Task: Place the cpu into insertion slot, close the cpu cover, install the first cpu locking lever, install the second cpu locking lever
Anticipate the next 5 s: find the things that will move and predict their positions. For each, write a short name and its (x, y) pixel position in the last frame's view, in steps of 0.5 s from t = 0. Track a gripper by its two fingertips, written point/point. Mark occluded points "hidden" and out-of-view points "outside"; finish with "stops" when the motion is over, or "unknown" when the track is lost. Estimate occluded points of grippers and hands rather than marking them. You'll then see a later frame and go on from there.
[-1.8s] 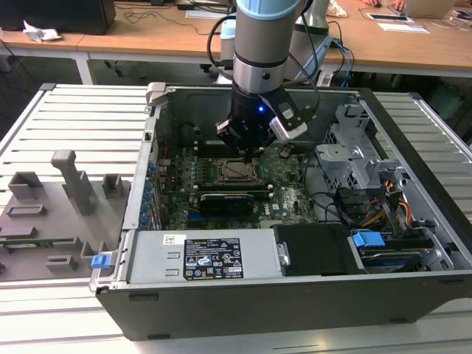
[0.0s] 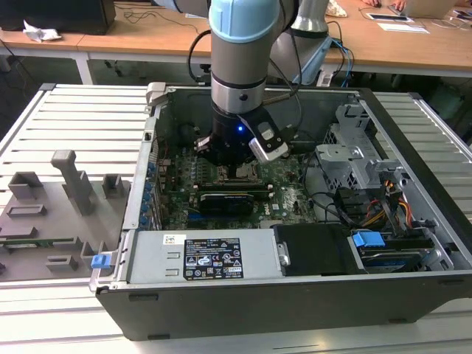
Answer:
metal cpu locking lever: (242, 176) (240, 178) (238, 179) (237, 181) (236, 182) stops
gripper: (232, 177)/(231, 177) (230, 176)/(229, 176) (226, 179)/(225, 179) (224, 182)/(223, 182) (222, 182)/(222, 182) (221, 183)/(220, 183) (220, 183)/(219, 183) stops

